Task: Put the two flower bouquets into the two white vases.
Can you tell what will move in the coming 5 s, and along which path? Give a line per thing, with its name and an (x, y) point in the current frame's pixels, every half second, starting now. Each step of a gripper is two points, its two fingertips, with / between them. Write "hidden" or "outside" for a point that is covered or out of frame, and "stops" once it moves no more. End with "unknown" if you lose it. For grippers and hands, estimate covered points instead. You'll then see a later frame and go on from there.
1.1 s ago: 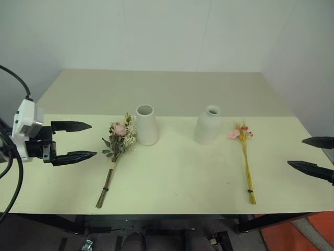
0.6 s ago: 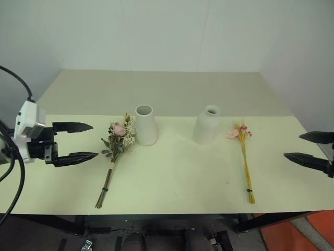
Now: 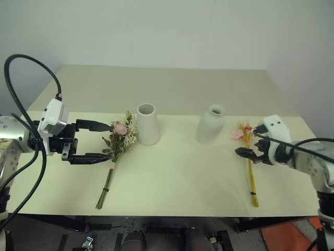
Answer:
yellow wheat bouquet with pink flowers: (245, 157) (245, 157) (246, 157) (270, 31) (253, 36) (242, 48) (235, 60) (229, 72) (231, 75) (235, 75) (240, 75)
pink rose bouquet with white sprigs: (116, 150) (116, 150) (116, 150) (113, 151) (113, 151) (113, 151) (113, 151) (113, 151) (111, 139) (102, 97) (86, 21)
left gripper: (113, 128)/(113, 157) (113, 130)/(113, 158) (112, 133)/(113, 161) (111, 131)/(111, 159) (108, 132)/(109, 160) (106, 138)/(113, 161) (104, 149)/(120, 162) (103, 160)/(127, 162) (103, 150)/(117, 151) (102, 107)/(107, 109) (98, 30)/(102, 32)
right gripper: (253, 131)/(235, 151) (246, 137)/(234, 156) (247, 138)/(242, 156) (267, 40)/(262, 37) (246, 49)/(243, 46) (238, 66)/(233, 69) (237, 90)/(228, 100) (235, 113)/(223, 132) (238, 122)/(225, 141) (241, 126)/(227, 144) (243, 131)/(228, 150)

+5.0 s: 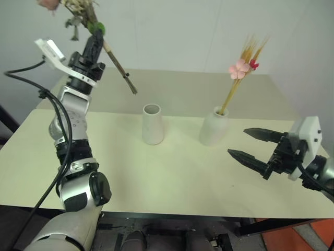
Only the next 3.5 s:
yellow wheat bouquet with pink flowers: (240, 75) (240, 75) (240, 75) (237, 75) (234, 75) (230, 74) (228, 74) (227, 73)
pink rose bouquet with white sprigs: (86, 21) (131, 29) (140, 44) (156, 71) (151, 71) (148, 70) (145, 71) (144, 71)
left gripper: (98, 30)/(102, 32) (135, 41)/(139, 43) (142, 65)/(146, 68) (138, 81)/(150, 92) (85, 107)/(97, 127) (53, 121)/(70, 144) (23, 149)/(50, 172) (39, 136)/(61, 159)
right gripper: (243, 131)/(228, 150) (247, 133)/(229, 150) (247, 133)/(229, 150) (247, 134)/(229, 152) (263, 136)/(246, 154) (295, 133)/(283, 152) (278, 124)/(270, 142) (285, 134)/(278, 153)

